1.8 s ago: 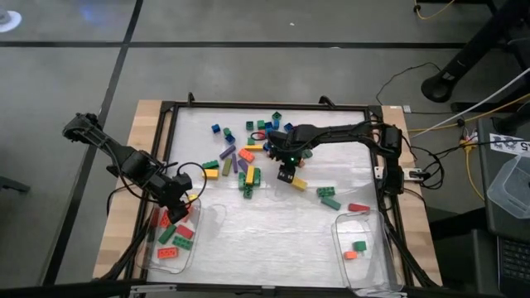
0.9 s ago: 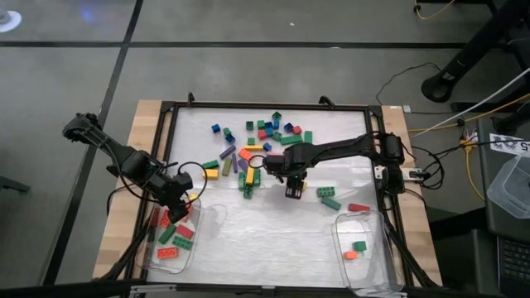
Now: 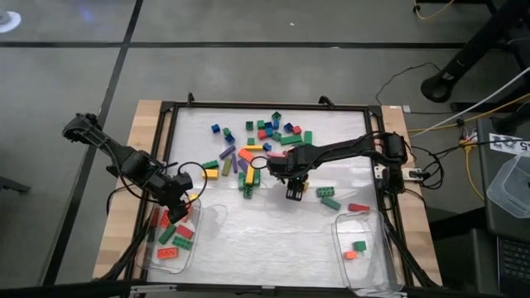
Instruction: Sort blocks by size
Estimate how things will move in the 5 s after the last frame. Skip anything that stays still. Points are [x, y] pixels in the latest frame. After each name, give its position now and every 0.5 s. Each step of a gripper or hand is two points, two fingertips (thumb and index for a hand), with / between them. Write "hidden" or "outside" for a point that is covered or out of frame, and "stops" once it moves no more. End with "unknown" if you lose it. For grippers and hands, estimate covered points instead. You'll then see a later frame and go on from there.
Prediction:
yellow brick: [301, 185] [301, 183] [267, 182] [234, 180] [222, 173] [218, 170] [217, 170] [217, 171] [209, 179] [187, 208] [164, 243]
robot's left gripper: [184, 207]/[187, 214] [184, 208]/[187, 214] [197, 201]/[200, 207] [213, 175]/[216, 183] [217, 173]/[219, 182] [219, 169]/[221, 178] [222, 169]/[224, 178] [223, 169]/[224, 177] [222, 172]/[223, 179] [177, 213]/[178, 219] [175, 215]/[178, 223]
robot's right gripper: [297, 187]/[299, 180] [294, 186]/[296, 179] [271, 192]/[272, 186] [229, 187]/[227, 179] [217, 180]/[214, 172] [214, 177]/[211, 168] [213, 176]/[211, 167] [213, 177]/[211, 168] [215, 179]/[210, 163] [245, 174]/[243, 159] [258, 181]/[255, 168]

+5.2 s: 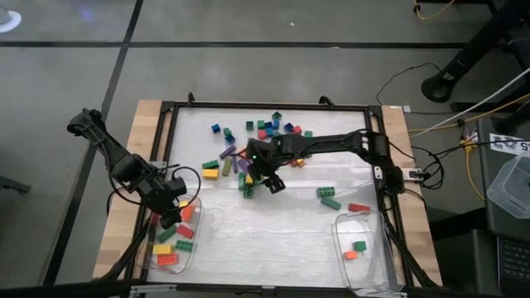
long green brick: [257, 176] hidden hidden hidden hidden hidden hidden hidden hidden [226, 173] [225, 173]
robot's left gripper: [178, 213]/[181, 221] [180, 214]/[183, 222] [181, 213]/[184, 222] [182, 213]/[184, 222] [182, 212]/[184, 221] [183, 212]/[185, 221] [184, 211]/[186, 220] [186, 208]/[189, 217] [203, 191]/[206, 201] [215, 175]/[218, 185] [224, 171]/[228, 181]
robot's right gripper: [261, 184]/[255, 172] [263, 181]/[255, 171] [268, 184]/[261, 174] [268, 183]/[260, 174] [268, 181]/[259, 173] [267, 182]/[258, 174] [267, 185]/[257, 177] [269, 182]/[264, 177] [256, 178]/[253, 174] [231, 174]/[228, 169] [228, 177]/[225, 172]

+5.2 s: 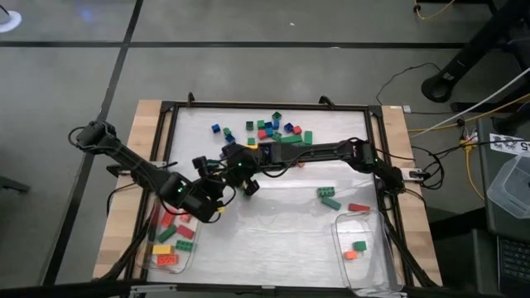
long green brick: [224, 174] [224, 175] [220, 185] [216, 195] [202, 208] [168, 228] [169, 237] [173, 234] stops
robot's left gripper: [226, 169]/[229, 179] [227, 172]/[228, 176] [225, 171]/[227, 175] [222, 176]/[223, 180] [199, 215]/[199, 218] [172, 217]/[174, 220] [169, 213]/[174, 220] [170, 213]/[174, 220] [174, 209]/[178, 216] [185, 198]/[189, 206] [212, 173]/[215, 182]
robot's right gripper: [228, 176]/[225, 172] [228, 177]/[226, 172] [230, 169]/[226, 157] [256, 155]/[253, 142] [280, 130]/[283, 120] [288, 126]/[293, 116] [285, 128]/[290, 119] [287, 129]/[293, 120] [288, 131]/[293, 125] [287, 137]/[290, 132] [276, 175]/[279, 169]

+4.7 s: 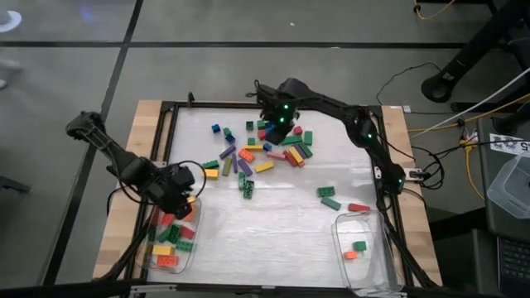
hand on the right: outside outside outside [155, 53]/[153, 60] [250, 52]/[247, 58] [368, 59]/[363, 65] [410, 73]/[411, 78] outside outside outside outside
robot's left gripper: [194, 190]/[197, 199] [219, 162]/[223, 170] [221, 150]/[224, 159] [221, 150]/[225, 159] [221, 143]/[226, 150] [217, 132]/[224, 136] [214, 119]/[220, 125] [212, 122]/[217, 129] [211, 126]/[216, 132] stops
robot's right gripper: [277, 146]/[280, 141] [280, 192]/[283, 185] [312, 250]/[318, 242] [353, 266]/[358, 258] [360, 263]/[365, 255] [358, 264]/[368, 250] [358, 264]/[368, 250] [358, 264]/[368, 250] [358, 264]/[368, 250] [357, 267]/[366, 253] [342, 269]/[351, 254]

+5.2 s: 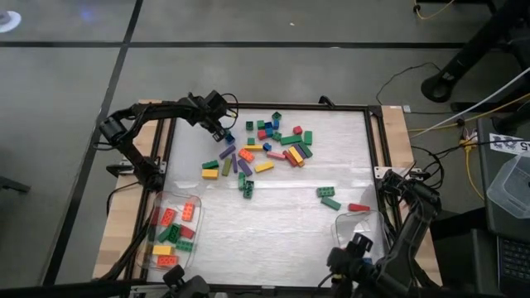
small blue brick: hidden hidden hidden [231, 157] [243, 188] [245, 209] [244, 212] [244, 214] [251, 214] [261, 214] hidden
robot's left gripper: [215, 126]/[216, 127] [215, 128]/[215, 128] [217, 134]/[217, 134] [230, 156]/[230, 156] [244, 185]/[244, 185] [247, 204]/[247, 204] [245, 208]/[245, 208] [244, 210]/[244, 210] [249, 203]/[246, 207] [252, 189]/[250, 194] [255, 178]/[253, 184]
robot's right gripper: [332, 267]/[340, 251] [320, 259]/[327, 241] [310, 246]/[316, 229] [283, 214]/[286, 198] [255, 211]/[252, 194] [247, 218]/[241, 203] [245, 221]/[239, 206] [242, 216]/[240, 211] [246, 217]/[244, 211] [282, 217]/[280, 210] [319, 236]/[320, 229]

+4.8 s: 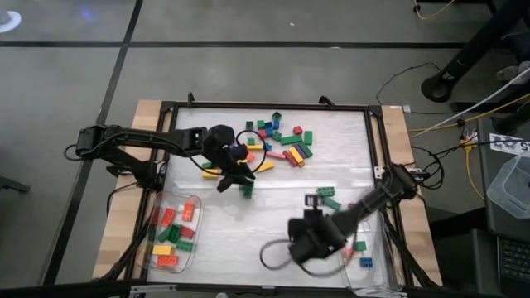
small blue brick: hidden hidden hidden hidden hidden hidden hidden hidden hidden [248, 188] [267, 190]
robot's left gripper: [254, 179]/[252, 185] [255, 179]/[252, 185] [254, 163]/[254, 170] [237, 131]/[241, 135] [226, 128]/[231, 131] [227, 138]/[231, 141] [227, 140]/[231, 142] [237, 137]/[239, 139] [199, 170]/[200, 173] [231, 182]/[231, 185] [274, 189]/[273, 193]
robot's right gripper: [309, 225]/[309, 218] [336, 248]/[339, 242] [354, 254]/[357, 248] [357, 250]/[364, 240] [356, 251]/[364, 239] [355, 250]/[363, 239] [353, 249]/[361, 238] [355, 250]/[363, 238] [344, 244]/[351, 232] [330, 240]/[337, 226] [298, 215]/[306, 203]

